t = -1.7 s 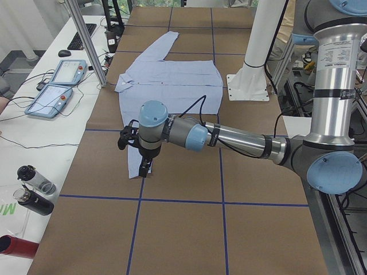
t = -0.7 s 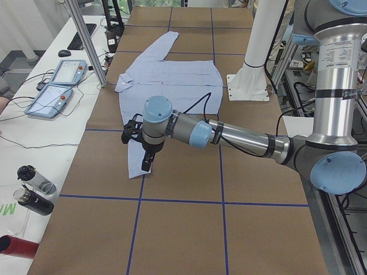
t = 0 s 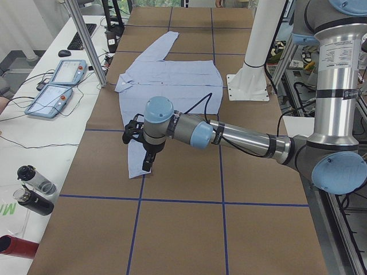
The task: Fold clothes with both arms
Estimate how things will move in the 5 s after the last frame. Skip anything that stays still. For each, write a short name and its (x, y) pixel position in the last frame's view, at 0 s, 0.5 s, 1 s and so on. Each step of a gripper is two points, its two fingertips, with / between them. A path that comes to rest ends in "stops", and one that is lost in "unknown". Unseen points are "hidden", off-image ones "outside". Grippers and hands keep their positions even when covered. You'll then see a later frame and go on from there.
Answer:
robot's right gripper: (187, 8)/(187, 5) (187, 9)/(187, 7) (183, 13)/(184, 11) (177, 22)/(181, 19) (175, 28)/(181, 27) (174, 31)/(180, 29) (175, 33)/(181, 31) (176, 33)/(180, 32) (176, 34)/(179, 33) (175, 33)/(175, 33) (166, 34)/(166, 34)

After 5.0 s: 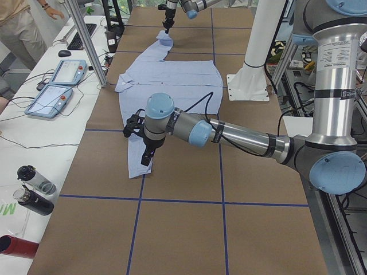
robot's left gripper: (146, 163)/(155, 145) (146, 163)/(155, 145) (146, 163)/(155, 145) (146, 163)/(155, 145) (146, 162)/(155, 145) (146, 162)/(155, 145) (147, 159)/(157, 142) (145, 158)/(153, 142) (139, 169)/(144, 153) (140, 174)/(143, 160) (143, 174)/(146, 162)
robot's right gripper: (167, 33)/(167, 33) (161, 46)/(161, 46) (158, 61)/(158, 61) (158, 73)/(158, 73) (161, 79)/(161, 79) (159, 81)/(159, 81) (155, 84)/(158, 83) (152, 81)/(161, 80) (156, 74)/(165, 74) stops

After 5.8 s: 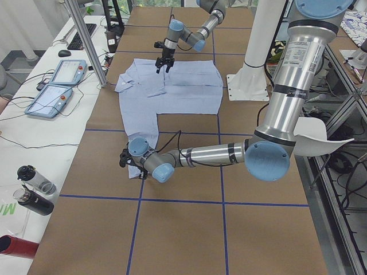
light blue shirt: (164, 96) (164, 96) (164, 95) (165, 93) (167, 90) (168, 88) stops
robot's left gripper: (146, 175)/(148, 166) (147, 174)/(148, 167) (148, 166)/(148, 165) (149, 134)/(149, 134) (152, 87)/(152, 87) (163, 65)/(163, 65) (162, 57)/(162, 57) (168, 57)/(168, 57) (173, 56)/(168, 46) (179, 59)/(174, 46) (177, 70)/(174, 57)
robot's right gripper: (158, 73)/(167, 72) (158, 73)/(167, 72) (158, 73)/(166, 72) (156, 66)/(165, 66) (158, 51)/(166, 51) (160, 45)/(168, 44) (162, 45)/(169, 43) (163, 44)/(170, 42) (165, 41)/(172, 40) (174, 50)/(181, 48) (191, 56)/(197, 55)

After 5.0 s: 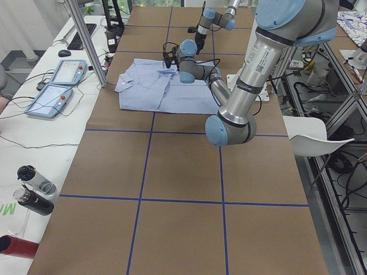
robot's left gripper: (178, 69)/(174, 56) (172, 76)/(168, 63) (169, 83)/(166, 70) (168, 86)/(165, 73) (168, 87)/(165, 73) (169, 88)/(166, 74) (186, 95)/(182, 83) (203, 106)/(199, 95) (213, 111)/(209, 102) (218, 112)/(215, 105) (218, 113)/(215, 107)
robot's right gripper: (190, 56)/(196, 54) (202, 58)/(209, 56) (205, 60)/(213, 57) (208, 61)/(215, 59) (209, 62)/(214, 60) (211, 60)/(211, 60) (211, 58)/(212, 58) stops

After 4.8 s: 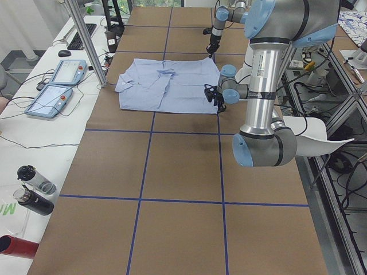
light blue shirt: (169, 87) (169, 87) (169, 85) (168, 84) (166, 83) (160, 84) (155, 84) (152, 85) (149, 84) stops
robot's left gripper: (218, 113)/(215, 106) (218, 115)/(215, 109) (216, 113)/(216, 112) (215, 109)/(215, 109) (214, 96)/(214, 96) (194, 82)/(194, 82) (174, 85)/(174, 85) (161, 84)/(161, 84) (148, 88)/(148, 88) (136, 91)/(136, 91) (130, 96)/(130, 96)
robot's right gripper: (210, 57)/(210, 57) (210, 57)/(210, 57) (210, 57)/(210, 57) (210, 57)/(210, 57) (208, 48)/(208, 48) (199, 43)/(199, 43) (185, 40)/(185, 40) (173, 36)/(173, 36) (163, 38)/(163, 38) (151, 41)/(151, 41) (146, 46)/(146, 46)

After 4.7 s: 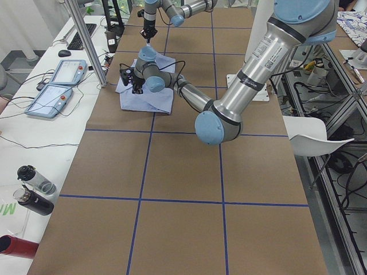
robot's left gripper: (134, 93)/(134, 92) (127, 98)/(127, 98) (126, 101)/(126, 101) (127, 102)/(127, 102) (125, 105)/(125, 105) (126, 110)/(124, 105) (124, 112)/(121, 104) (126, 113)/(125, 104) (128, 115)/(127, 106) (129, 116)/(128, 107) (129, 118)/(128, 109)
robot's right gripper: (148, 43)/(149, 43) (145, 47)/(145, 47) (143, 49)/(143, 49) (143, 52)/(143, 51) (143, 54)/(143, 54) (139, 55)/(143, 54) (136, 53)/(147, 51) (153, 50)/(162, 48) (171, 52)/(180, 51) (171, 58)/(180, 57) (170, 61)/(177, 61)

